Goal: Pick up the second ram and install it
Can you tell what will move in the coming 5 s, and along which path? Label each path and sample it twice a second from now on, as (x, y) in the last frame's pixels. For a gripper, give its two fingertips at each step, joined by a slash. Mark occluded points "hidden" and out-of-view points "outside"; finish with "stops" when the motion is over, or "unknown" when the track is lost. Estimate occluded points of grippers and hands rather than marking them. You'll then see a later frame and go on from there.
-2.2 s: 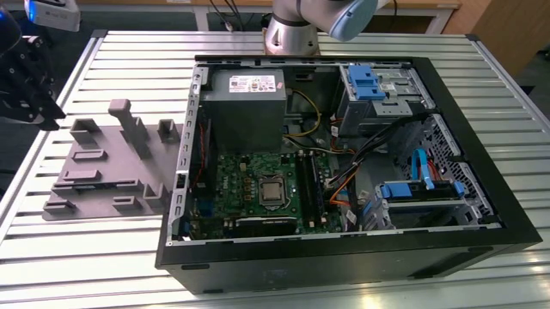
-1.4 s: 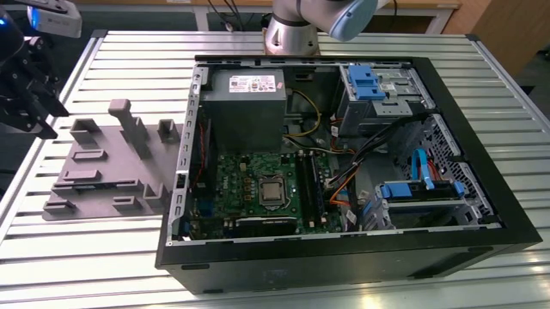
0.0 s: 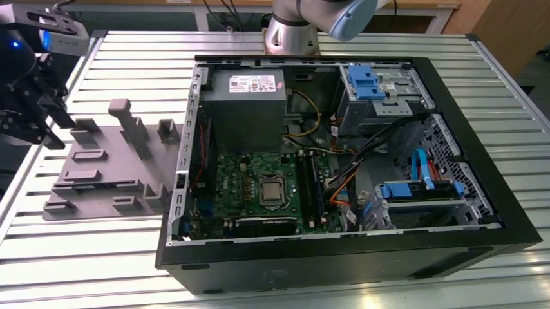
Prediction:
gripper: (67, 129)/(57, 149) (70, 132)/(60, 152) (72, 135)/(63, 154) (75, 138)/(65, 158) (77, 143)/(68, 162) (79, 146)/(71, 166) (81, 149)/(73, 168) (83, 151)/(75, 171) (85, 154)/(78, 173) (88, 157)/(80, 176) (89, 159)/(82, 178)

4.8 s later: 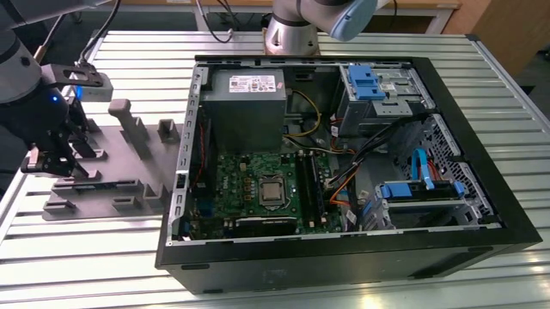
gripper: (89, 158)/(82, 177) (89, 159)/(82, 178) (89, 163)/(82, 182) (90, 166)/(83, 185) (90, 170)/(84, 189) (92, 174)/(86, 193) (94, 176)/(89, 195) (95, 178)/(90, 197) (95, 181)/(91, 196) stops

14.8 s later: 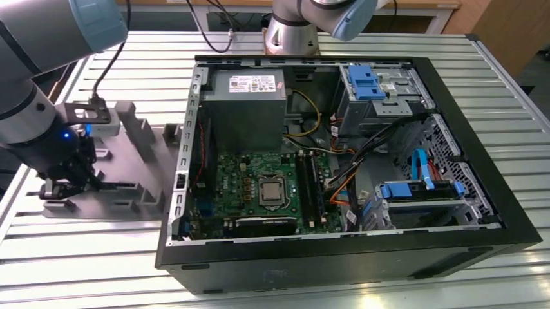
black RAM stick: (95, 186) (95, 186) (95, 185) (95, 185) (94, 185) (92, 183) (90, 180) (88, 178) (86, 174) stops
gripper: (94, 187)/(94, 190) (94, 188)/(94, 190) (94, 188)/(94, 190) (94, 188)/(94, 190) (93, 187)/(93, 189) (92, 185)/(91, 187) (89, 183)/(89, 185) (86, 180)/(86, 182) (83, 176)/(82, 178) stops

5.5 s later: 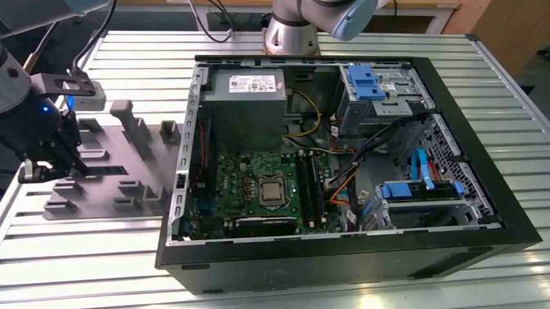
black RAM stick: (84, 172) (83, 170) (82, 169) (82, 168) (81, 167) (80, 166) (79, 164) (78, 163) (77, 161) stops
gripper: (81, 174)/(80, 176) (79, 173)/(79, 175) (79, 172)/(78, 174) (78, 171)/(77, 173) (77, 170)/(76, 172) (76, 169)/(75, 171) (74, 167)/(73, 169) (73, 165)/(72, 168) (71, 164)/(70, 166) (70, 162)/(69, 165) (68, 161)/(67, 163)

